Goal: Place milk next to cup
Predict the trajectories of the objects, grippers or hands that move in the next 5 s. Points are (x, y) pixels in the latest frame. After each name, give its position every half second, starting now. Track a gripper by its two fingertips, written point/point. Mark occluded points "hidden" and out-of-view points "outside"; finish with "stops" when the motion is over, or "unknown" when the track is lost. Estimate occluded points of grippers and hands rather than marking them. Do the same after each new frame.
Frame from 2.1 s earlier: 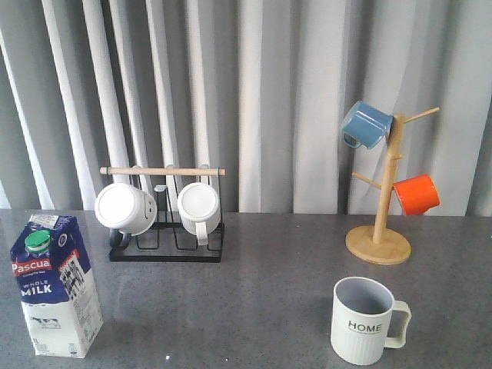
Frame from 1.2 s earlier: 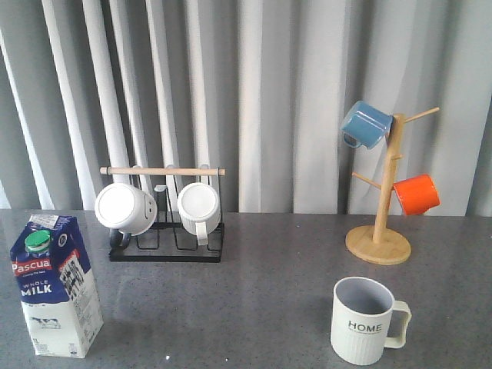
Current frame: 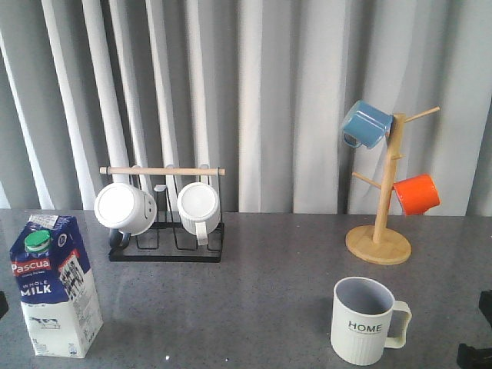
white HOME mug: (367, 321) (367, 321) (367, 321) (364, 318) (363, 316) (363, 314) (338, 308) (283, 307) (258, 317) stops
robot's left gripper: outside outside/(16, 247) stops
robot's right gripper: (486, 301)/(488, 301) (432, 335)/(481, 329) (414, 323)/(457, 317) (390, 331)/(429, 323) (408, 325)/(451, 323) (398, 319)/(438, 317) (363, 289)/(365, 288) (293, 295)/(297, 295) (295, 325)/(313, 324) (382, 271)/(405, 266) (467, 213)/(468, 213)

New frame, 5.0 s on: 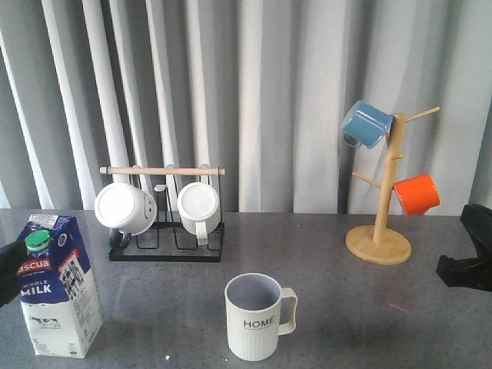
blue and white milk carton: (57, 286) (57, 286) (57, 286) (57, 286) (56, 281) (55, 274) (127, 263) (175, 269) (182, 290) stops
robot's left gripper: outside/(19, 250) outside/(19, 250) outside/(25, 220) (16, 236)/(66, 230) (41, 246)/(64, 244) (41, 241)/(63, 239) (99, 226)/(123, 222) (168, 246)/(192, 245) (171, 256)/(195, 254) (170, 255)/(193, 254) (159, 252)/(204, 249)

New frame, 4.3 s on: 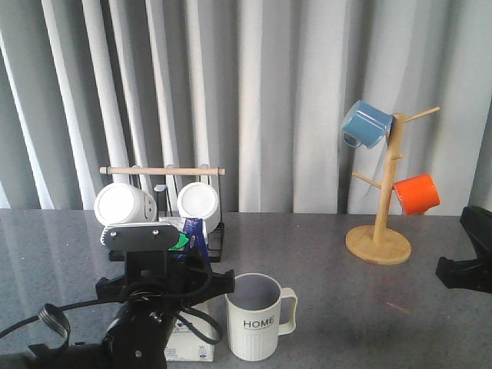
robot's left gripper: (171, 256)/(195, 254) (166, 252)/(192, 250) (163, 252)/(213, 250) (132, 152)/(137, 152) (189, 115)/(190, 115) outside outside outside outside stops
robot's right gripper: (467, 215)/(468, 215) (467, 215)/(468, 215) (467, 215)/(468, 215) (467, 215)/(468, 215) (467, 215)/(468, 215) (467, 215)/(467, 215) (467, 215)/(467, 215) (467, 215)/(467, 215) (467, 216)/(467, 216) (467, 216)/(467, 216) (479, 223)/(479, 223)

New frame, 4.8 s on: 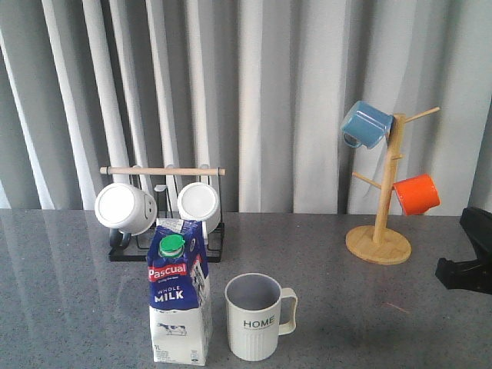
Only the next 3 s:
robot's right gripper: (467, 216)/(467, 216) outside outside outside outside stops

